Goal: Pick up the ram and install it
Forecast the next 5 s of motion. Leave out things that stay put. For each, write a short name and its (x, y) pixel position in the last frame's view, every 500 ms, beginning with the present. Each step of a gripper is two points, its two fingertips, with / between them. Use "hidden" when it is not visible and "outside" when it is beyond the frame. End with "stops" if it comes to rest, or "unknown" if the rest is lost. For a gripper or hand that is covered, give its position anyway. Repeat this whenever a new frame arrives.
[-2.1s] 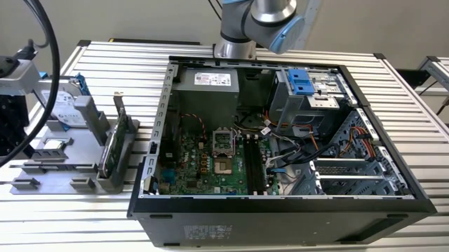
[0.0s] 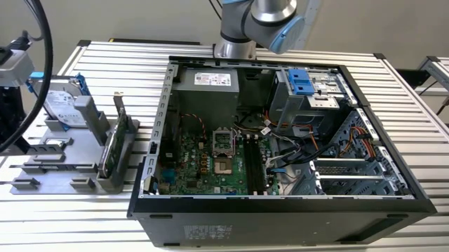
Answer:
RAM stick: (22, 149) (21, 148) (20, 147) (19, 146) (18, 145) (17, 144) (16, 143) (15, 142) (14, 141) stops
gripper: (24, 153)/(24, 153) (23, 152)/(23, 152) (22, 151)/(22, 151) (21, 150)/(21, 150) (20, 149)/(20, 149) (19, 148)/(19, 148) (17, 147)/(17, 147) (16, 146)/(16, 146) (15, 145)/(15, 145) (14, 143)/(14, 143) (12, 142)/(12, 142)

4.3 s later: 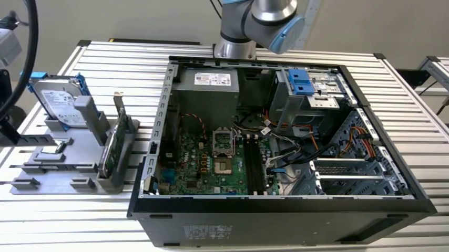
RAM stick: (13, 141) (12, 139) (11, 138) (9, 136) (7, 135) (5, 133) (3, 131) (2, 130) (2, 129) stops
gripper: (14, 144)/(14, 144) (13, 143)/(13, 143) (11, 141)/(11, 141) (9, 140)/(9, 140) (8, 138)/(8, 138) (6, 137)/(6, 137) (5, 135)/(5, 135) (3, 134)/(3, 134) (1, 132)/(1, 132) outside outside

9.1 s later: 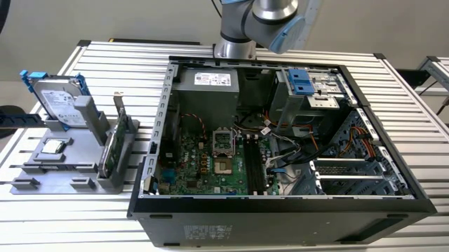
RAM stick: (0, 121) (2, 121) (3, 121) (5, 121) (6, 121) (8, 121) (10, 121) (12, 121) (13, 121) (15, 121) (18, 121)
gripper: outside (1, 124)/(1, 124) (3, 124)/(3, 124) (5, 124)/(5, 124) (8, 124)/(8, 124) (10, 124)/(10, 124) (12, 124)/(12, 124) (14, 124)/(14, 124) (16, 124)/(16, 124) (18, 124)/(18, 124) (21, 124)/(21, 124)

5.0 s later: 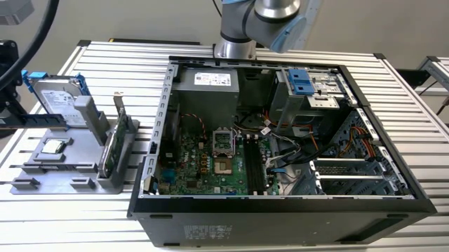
RAM stick: (18, 121) (20, 121) (23, 121) (26, 121) (29, 121) (31, 122) (34, 122) (36, 122) (38, 122) (40, 122) (43, 122)
gripper: (21, 124)/(21, 124) (24, 124)/(24, 124) (27, 124)/(27, 124) (30, 124)/(30, 124) (32, 124)/(32, 124) (35, 124)/(35, 124) (38, 124)/(38, 124) (40, 124)/(40, 124) (43, 124)/(43, 124) (45, 124)/(45, 124) (47, 124)/(47, 124)

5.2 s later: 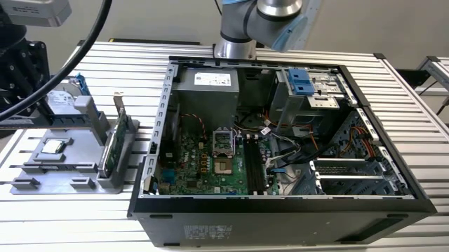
RAM stick: (44, 122) (46, 122) (49, 122) (52, 122) (54, 122) (57, 122) (59, 122) (62, 122) (65, 122) (69, 122) (74, 122)
gripper: (48, 124)/(48, 124) (51, 124)/(51, 124) (54, 124)/(54, 124) (57, 124)/(57, 124) (60, 124)/(60, 124) (62, 124)/(62, 124) (65, 124)/(65, 124) (68, 124)/(68, 124) (71, 124)/(71, 124) (74, 124)/(74, 124) (81, 124)/(81, 124)

